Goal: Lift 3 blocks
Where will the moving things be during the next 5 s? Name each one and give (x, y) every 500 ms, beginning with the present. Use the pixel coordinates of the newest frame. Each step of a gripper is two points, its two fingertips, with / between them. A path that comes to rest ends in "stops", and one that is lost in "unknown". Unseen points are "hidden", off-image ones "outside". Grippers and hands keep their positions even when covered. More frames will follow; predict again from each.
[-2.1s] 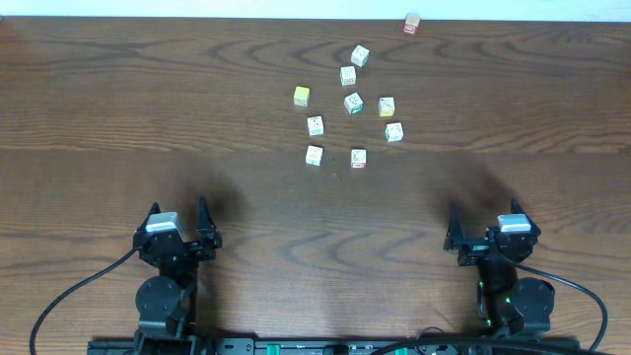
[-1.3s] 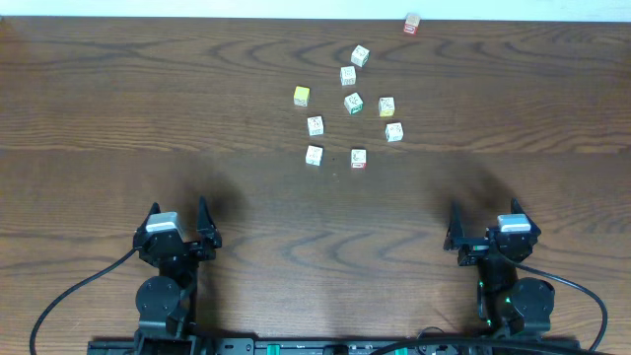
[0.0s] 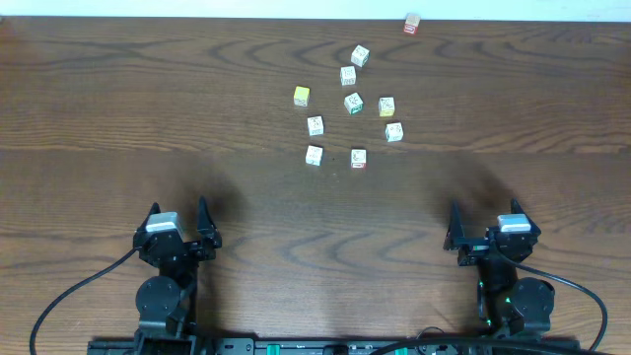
robot's left gripper: (158, 205)/(200, 199) (158, 205)/(200, 199) (158, 205)/(200, 199) (158, 205)/(200, 199) (158, 205)/(200, 199) (158, 205)/(200, 199) (159, 205)/(202, 199) (163, 202)/(205, 198) (185, 174)/(226, 174) (230, 149)/(264, 148) (229, 145)/(263, 145)
robot's right gripper: (454, 204)/(508, 201) (454, 204)/(508, 201) (454, 204)/(508, 201) (454, 204)/(508, 201) (440, 206)/(493, 195) (418, 219)/(464, 197) (422, 170)/(468, 158) (397, 153)/(440, 137) (396, 139)/(440, 130) (390, 110)/(434, 103) (381, 106)/(416, 100)

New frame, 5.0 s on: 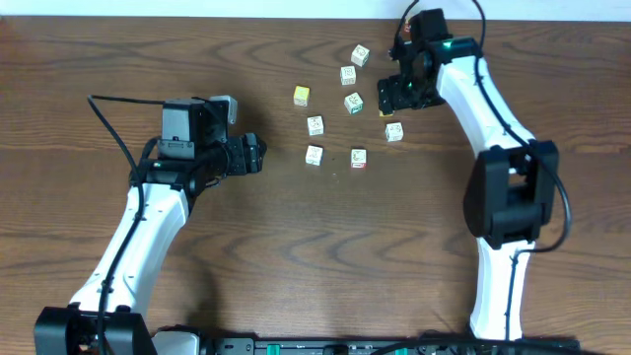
robot's left gripper: (229, 145)/(263, 145) (249, 153)/(282, 155) (250, 164)/(283, 166) (247, 168)/(281, 170) (247, 169)/(281, 170) (250, 155)/(281, 159) (278, 152)/(306, 161) (285, 144)/(311, 153) (302, 145)/(327, 155) (301, 149)/(323, 157) (307, 151)/(313, 153)
robot's right gripper: (381, 106)/(416, 100) (366, 118)/(396, 110) (370, 110)/(396, 103) (372, 109)/(391, 105) (378, 112)/(387, 110) (420, 80)/(432, 78) (421, 165)/(432, 164) (399, 196)/(408, 196) (384, 198)/(394, 198) (371, 202)/(381, 201) (368, 213)/(382, 212)

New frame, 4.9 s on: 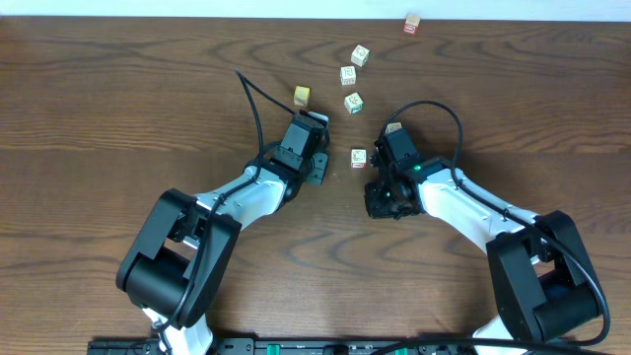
white block with red side: (358, 158) (358, 158) (358, 158) (358, 158) hidden hidden hidden hidden hidden hidden (393, 210)
robot's left gripper: (308, 151)/(313, 152) (303, 156)/(311, 159) (286, 156)/(296, 158) (286, 186)/(296, 188) (306, 198)/(317, 200) (320, 202)/(330, 204) (342, 213)/(352, 215) (343, 210)/(353, 212) (341, 210)/(356, 212) stops
robot's right gripper: (371, 210)/(381, 209) (356, 215)/(382, 213) (359, 212)/(390, 209) (348, 176)/(384, 172) (350, 161)/(363, 160) (382, 165)/(391, 164) (409, 199)/(419, 199) (399, 207)/(409, 207) (388, 212)/(398, 211) (385, 216)/(404, 214) (381, 210)/(404, 207)

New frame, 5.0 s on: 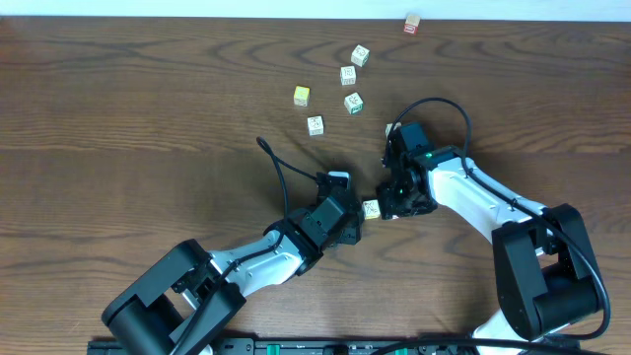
robot's left gripper: (336, 210)/(360, 213) (330, 204)/(356, 208) (329, 191)/(356, 195) (305, 183)/(308, 183) (321, 205)/(323, 205) (334, 206)/(335, 206) (343, 213)/(344, 214) stops
robot's right gripper: (381, 210)/(404, 207) (387, 200)/(411, 198) (386, 184)/(410, 182) (437, 184)/(437, 184) (411, 210)/(411, 210) (397, 210)/(397, 210) (396, 210)/(396, 210) (394, 208)/(394, 208) stops

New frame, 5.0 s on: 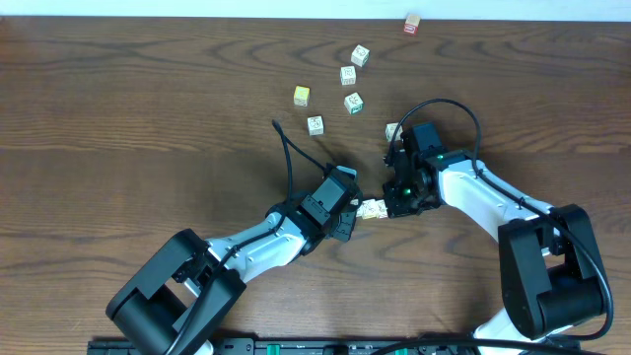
white picture block: (355, 208) (356, 211) (355, 211) (354, 211) (353, 211) (353, 211) (354, 213) (355, 223) stops
robot's left gripper: (342, 210)/(345, 211) (344, 213)/(346, 214) (342, 213)/(345, 214) (336, 207)/(341, 209) (321, 190)/(326, 192) (337, 182)/(341, 184) (347, 193)/(351, 194) (350, 200)/(354, 202) (309, 202)/(310, 203) (340, 240)/(341, 240) (351, 232)/(352, 232)

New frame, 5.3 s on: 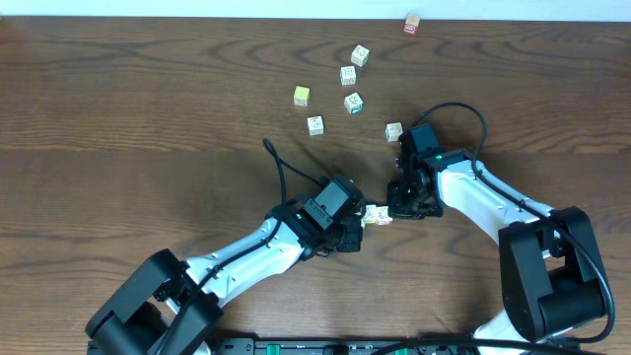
robot's left gripper: (354, 235)/(356, 235) (357, 234)/(359, 234) (355, 237)/(356, 237) (357, 234)/(359, 234) (355, 231)/(356, 232) (357, 228)/(359, 228) (360, 225)/(362, 225) stops
robot's right gripper: (400, 211)/(400, 211) (400, 211)/(400, 211) (400, 211)/(400, 211) (400, 211)/(400, 211) (400, 211)/(400, 211) (400, 211)/(400, 211) (400, 211)/(400, 211) (400, 212)/(400, 212) (410, 232)/(410, 232) (397, 237)/(397, 237) (390, 229)/(390, 229)

